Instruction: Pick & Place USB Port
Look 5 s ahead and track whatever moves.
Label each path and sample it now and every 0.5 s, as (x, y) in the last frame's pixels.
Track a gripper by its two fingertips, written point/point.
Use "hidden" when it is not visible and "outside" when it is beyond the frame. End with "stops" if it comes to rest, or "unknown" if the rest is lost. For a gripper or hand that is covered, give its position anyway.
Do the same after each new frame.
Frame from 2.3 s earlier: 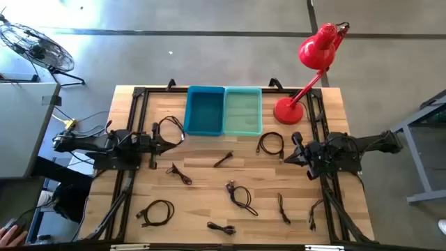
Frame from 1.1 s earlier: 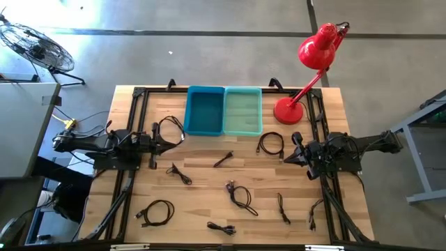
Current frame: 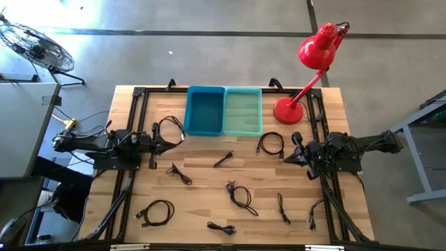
robot's left gripper: (176, 147)/(176, 147) (176, 147)/(176, 147) (176, 146)/(176, 146) (177, 143)/(177, 143) (177, 142)/(177, 142) (177, 142)/(177, 142) (177, 146)/(177, 146) (177, 144)/(177, 147) (175, 136)/(175, 144) (173, 134)/(173, 142) (170, 131)/(170, 139)
robot's right gripper: (284, 162)/(284, 161) (282, 156)/(282, 156) (281, 151)/(281, 150) (297, 132)/(297, 132) (284, 133)/(284, 133) (279, 146)/(279, 146) (275, 155)/(275, 148) (274, 155)/(275, 146) (273, 155)/(274, 147) (272, 157)/(273, 150) (271, 155)/(271, 155)

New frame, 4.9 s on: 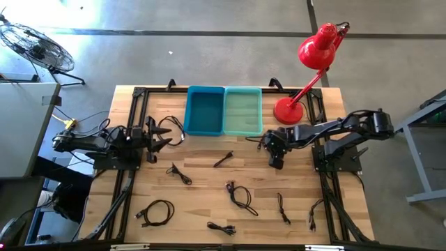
coiled black USB cable: (270, 144) (261, 146) (247, 151) (233, 156) (228, 156) (227, 154) (227, 152) (223, 140) (205, 120) (192, 97) (197, 99)
robot's left gripper: (172, 131)/(172, 139) (167, 127)/(167, 136) (194, 125)/(194, 135) (215, 131)/(212, 142) (218, 139)/(214, 150) (225, 138)/(221, 148) (222, 141)/(222, 142) (220, 134)/(219, 135) (196, 108)/(195, 109) (183, 89)/(183, 90) (191, 92)/(191, 93)
robot's right gripper: (271, 153)/(271, 153) (262, 157)/(262, 157) (249, 148)/(249, 147) (243, 170)/(243, 170) (238, 170)/(238, 170) (237, 167)/(237, 166) (236, 165)/(236, 165) (239, 141)/(238, 131) (254, 126)/(256, 115) (258, 121)/(262, 111) (259, 120)/(263, 111)

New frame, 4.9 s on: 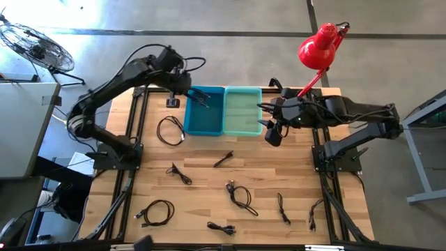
coiled black USB cable: (197, 97) (200, 109) (201, 113) (203, 109) stops
robot's left gripper: (188, 89)/(188, 90) (195, 101)/(195, 102) (198, 102)/(196, 106) (194, 98)/(194, 107) (194, 105)/(191, 114) (177, 129)/(172, 141) (178, 142)/(170, 153) (187, 150)/(178, 160) (186, 160)/(177, 169) (168, 168)/(161, 176) (175, 175)/(171, 180)
robot's right gripper: (259, 120)/(263, 110) (260, 123)/(265, 114) (260, 123)/(264, 114) (260, 123)/(264, 114) (260, 123)/(264, 113) (261, 123)/(264, 113) (260, 123)/(264, 113) (260, 125)/(263, 115) (262, 131)/(264, 121) stops

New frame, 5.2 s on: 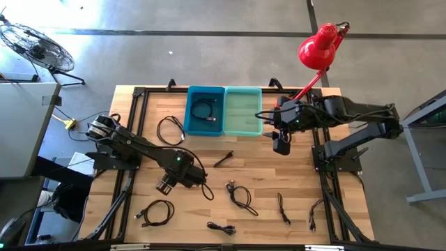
thin bundled black cable: hidden hidden hidden hidden hidden (185, 168) (197, 134) (209, 124) (219, 127) (223, 128) (225, 129)
robot's left gripper: (178, 173)/(174, 179) (180, 172)/(175, 179) (182, 171)/(176, 178) (184, 172)/(180, 178) (182, 175)/(181, 176) (173, 155)/(172, 157) (194, 125)/(194, 126) (215, 121)/(215, 123) (225, 124)/(225, 125) (230, 126)/(230, 128) (231, 126)/(231, 128)
robot's right gripper: (263, 134)/(264, 124) (263, 135)/(264, 124) (263, 135)/(264, 124) (263, 135)/(264, 124) (263, 135)/(264, 124) (259, 140)/(257, 129) (255, 146)/(253, 135) (242, 133)/(241, 120) (232, 131)/(231, 118) (227, 134)/(226, 121) (226, 134)/(225, 120)

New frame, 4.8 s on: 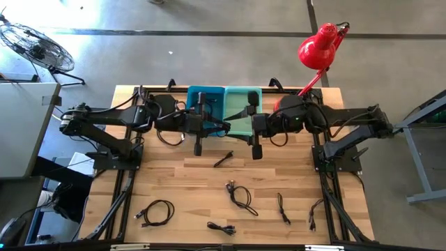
thin bundled black cable: (224, 129) (225, 128) (229, 125) (243, 111) (243, 113) (239, 120) (235, 126) stops
robot's left gripper: (230, 126)/(230, 127) (231, 126)/(231, 127) (229, 118)/(229, 127) (208, 110)/(208, 120) (200, 118)/(199, 127) (196, 121)/(195, 130) (195, 122)/(194, 131) (188, 128)/(186, 137) (188, 129)/(186, 138) (188, 129)/(186, 138) (186, 132)/(184, 141)
robot's right gripper: (226, 134)/(225, 120) (225, 129)/(225, 121) (227, 119)/(227, 118) (245, 105)/(245, 105) (237, 108)/(237, 108) (239, 110)/(239, 109) (238, 110)/(242, 104) (235, 136)/(235, 129) (271, 154)/(272, 145) (285, 171)/(287, 161) (286, 186)/(294, 179)

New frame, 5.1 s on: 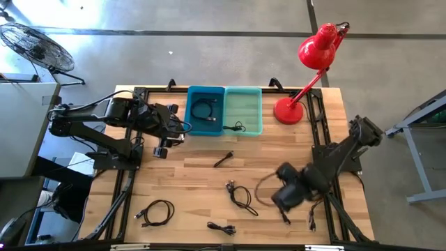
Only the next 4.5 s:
thin bundled black cable: (283, 208) hidden hidden hidden hidden hidden (260, 153) (251, 115) (247, 110) (240, 116)
robot's left gripper: (186, 132)/(184, 141) (191, 135)/(189, 144) (190, 141)/(188, 150) (182, 140)/(179, 148) (182, 138)/(180, 146) (176, 132)/(173, 141) (166, 119)/(165, 129) stops
robot's right gripper: (287, 192)/(296, 184) (287, 212)/(295, 205) (283, 211)/(291, 204) (281, 210)/(288, 203) (280, 213)/(285, 209) (275, 199)/(276, 198) (249, 142)/(250, 141) (246, 109)/(246, 109) (244, 111)/(247, 110) (241, 112)/(246, 106)

